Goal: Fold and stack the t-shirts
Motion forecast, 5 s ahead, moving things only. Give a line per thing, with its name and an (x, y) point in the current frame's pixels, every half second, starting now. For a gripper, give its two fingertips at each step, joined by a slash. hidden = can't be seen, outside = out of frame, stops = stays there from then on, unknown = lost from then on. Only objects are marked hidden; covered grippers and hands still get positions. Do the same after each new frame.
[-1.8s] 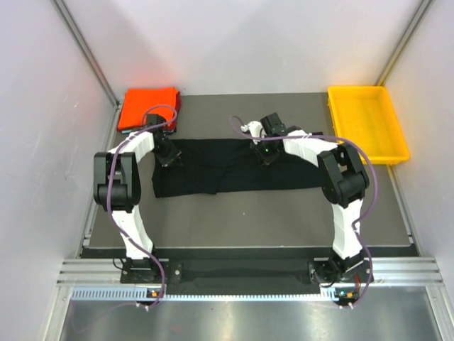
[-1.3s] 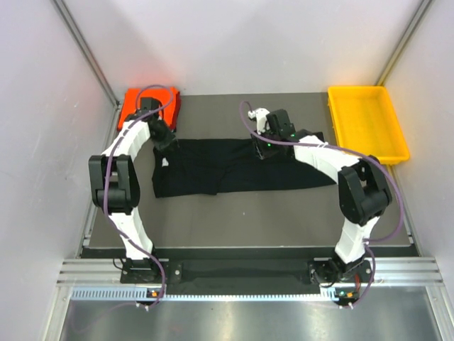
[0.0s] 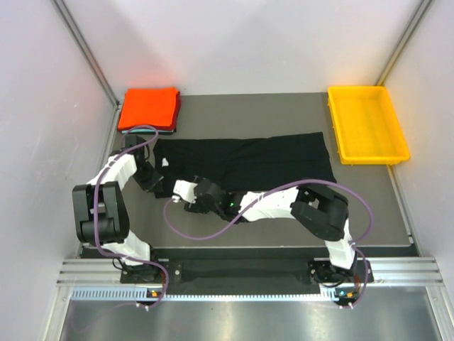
robot's left gripper: (161, 191)/(161, 191) (154, 191)/(154, 191) (153, 184)/(153, 184) (164, 168)/(167, 165) (174, 165)/(178, 161) (193, 171)/(197, 167) (207, 164)/(213, 162) (207, 161)/(215, 161) (211, 168)/(219, 169) (209, 163)/(213, 164) (209, 158)/(209, 158)
robot's right gripper: (199, 200)/(204, 184) (199, 193)/(202, 180) (200, 180)/(200, 180) (208, 155)/(208, 155) (206, 150)/(206, 150) (210, 148)/(210, 148) (228, 149)/(235, 147) (234, 143)/(241, 142) (237, 140)/(245, 139) (235, 138)/(243, 138) (228, 141)/(235, 142)

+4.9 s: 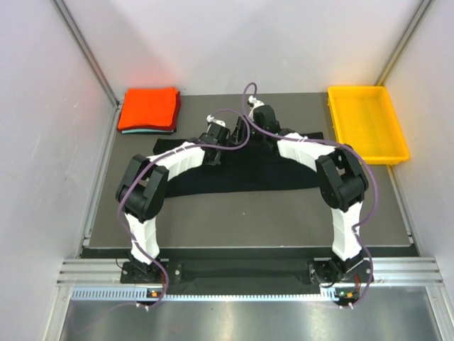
robot's left gripper: (209, 160)/(209, 160) (196, 146)/(196, 146) (197, 140)/(197, 140) (194, 141)/(194, 141) (194, 140)/(194, 140) (193, 140)/(193, 140) (189, 136)/(189, 136) (188, 137)/(189, 137) (183, 146)/(184, 146) (173, 153)/(175, 153) (171, 152)/(175, 152)
robot's right gripper: (229, 140)/(236, 140) (224, 145)/(231, 147) (221, 151)/(227, 153) (219, 148)/(225, 150) (220, 148)/(227, 150) (222, 148)/(222, 148) (224, 147)/(224, 147) (224, 142)/(224, 142) (214, 149)/(214, 149) (207, 163)/(207, 162) (206, 176)/(209, 173)

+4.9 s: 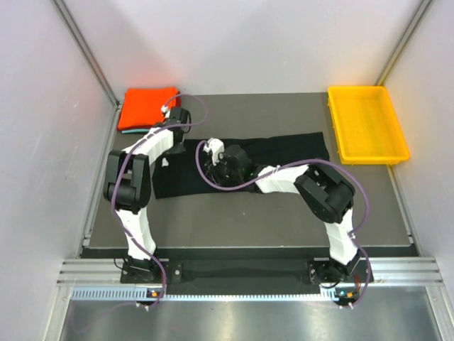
robot's left gripper: (169, 153)/(173, 153) (182, 154)/(186, 153) (173, 153)/(178, 151) (150, 173)/(152, 172) (156, 175)/(156, 175) (153, 169)/(154, 169) (160, 167)/(160, 167) stops
robot's right gripper: (205, 177)/(209, 173) (209, 166)/(210, 165) (215, 168)/(217, 168) (196, 156)/(203, 152) (190, 154)/(198, 150) (186, 151)/(192, 148) (186, 153)/(193, 150) (187, 153)/(193, 150) (191, 151)/(191, 151) (193, 150)/(193, 150) (197, 148)/(197, 148)

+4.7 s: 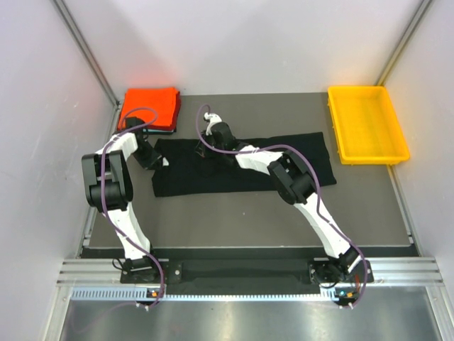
robot's left gripper: (159, 169)/(159, 169) (158, 169)/(158, 169) (158, 169)/(158, 169) (157, 169)/(157, 168) (145, 164)/(148, 162) (165, 185)/(165, 185) (162, 189)/(162, 189) (149, 183)/(149, 183) (147, 184)/(152, 181) (155, 189)/(155, 188) (155, 188)/(155, 188)
robot's right gripper: (196, 149)/(196, 149) (198, 148)/(198, 148) (201, 147)/(201, 147) (202, 146)/(202, 146) (200, 146)/(204, 146) (216, 137)/(220, 137) (251, 169)/(253, 169) (271, 174)/(273, 174) (276, 173)/(280, 173) (314, 169)/(318, 170) (333, 181)/(339, 184)

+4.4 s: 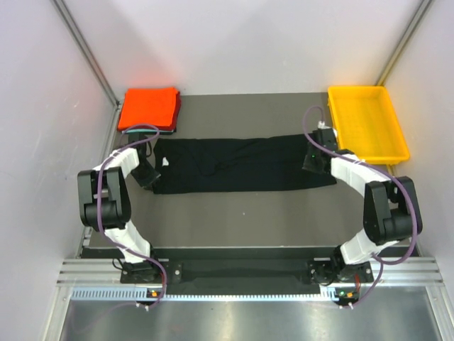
black t-shirt: (244, 164) (244, 164) (244, 164) (244, 164) (245, 165) (247, 176) (247, 179) (243, 179) (239, 180) stops
robot's left gripper: (153, 190)/(155, 188) (155, 189)/(155, 189) (156, 188)/(156, 188) (156, 188)/(156, 188) (156, 188)/(156, 188) (154, 195)/(154, 195) (151, 195)/(151, 195) (148, 193)/(148, 193) (139, 188)/(142, 186) (151, 152)/(160, 145) (179, 165)/(187, 159)
robot's right gripper: (306, 166)/(310, 167) (329, 183)/(334, 185) (335, 176)/(342, 182) (332, 180)/(338, 186) (337, 185)/(337, 185) (342, 204)/(342, 204) (340, 204)/(346, 209) (302, 166)/(313, 169) (278, 154)/(289, 154) (334, 178)/(344, 187) (332, 203)/(339, 212)

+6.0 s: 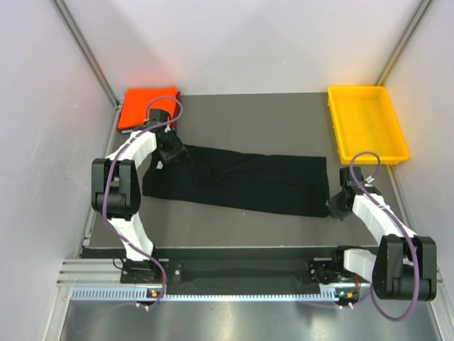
black t-shirt: (239, 180) (247, 182) (257, 186) (262, 188) (262, 188) (262, 188) (262, 188) (262, 188) (262, 188) (264, 184) (267, 179)
robot's left gripper: (178, 161)/(187, 155) (186, 150)/(194, 145) (178, 151)/(184, 147) (174, 156)/(178, 154) (173, 150)/(180, 146) (177, 148)/(182, 144) (179, 147)/(182, 145) (177, 147)/(177, 147) (182, 145)/(182, 145) (192, 135)/(192, 135) (210, 113)/(210, 113)
robot's right gripper: (329, 211)/(330, 213) (339, 212)/(339, 212) (355, 224)/(355, 224) (358, 226)/(358, 226) (358, 226)/(358, 226) (358, 226)/(358, 226) (358, 226)/(358, 226) (360, 225)/(360, 225) (359, 216)/(361, 221) (352, 193)/(355, 200) (350, 163)/(355, 170)

